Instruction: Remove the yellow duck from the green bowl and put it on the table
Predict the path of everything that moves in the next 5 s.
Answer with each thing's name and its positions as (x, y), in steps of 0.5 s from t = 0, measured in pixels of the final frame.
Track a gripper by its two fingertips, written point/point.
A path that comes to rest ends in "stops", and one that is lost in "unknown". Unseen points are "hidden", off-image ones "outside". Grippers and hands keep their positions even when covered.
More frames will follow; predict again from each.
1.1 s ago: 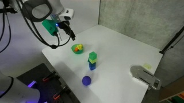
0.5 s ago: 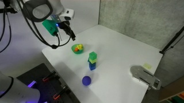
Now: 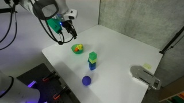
yellow duck: (80, 47) (80, 47) (80, 47) (80, 47) (80, 47) (80, 47) (80, 47) (80, 46) (80, 44) (83, 44) (86, 49)
gripper: (75, 39)/(69, 33) (77, 39)/(72, 33) (79, 42)/(74, 37) (80, 44)/(75, 40) (80, 47)/(76, 43) (80, 49)/(76, 45) (81, 49)/(77, 46) (81, 49)/(78, 47) (80, 45)/(78, 43) (84, 46)/(82, 44) (88, 51)/(85, 47)

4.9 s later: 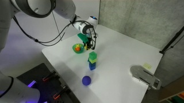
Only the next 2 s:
yellow duck: (87, 47) (84, 54) (83, 59) stops
gripper: (87, 50)/(85, 47) (89, 50)/(84, 45) (88, 46)/(84, 41) (87, 43)/(82, 37) (86, 40)/(81, 35)

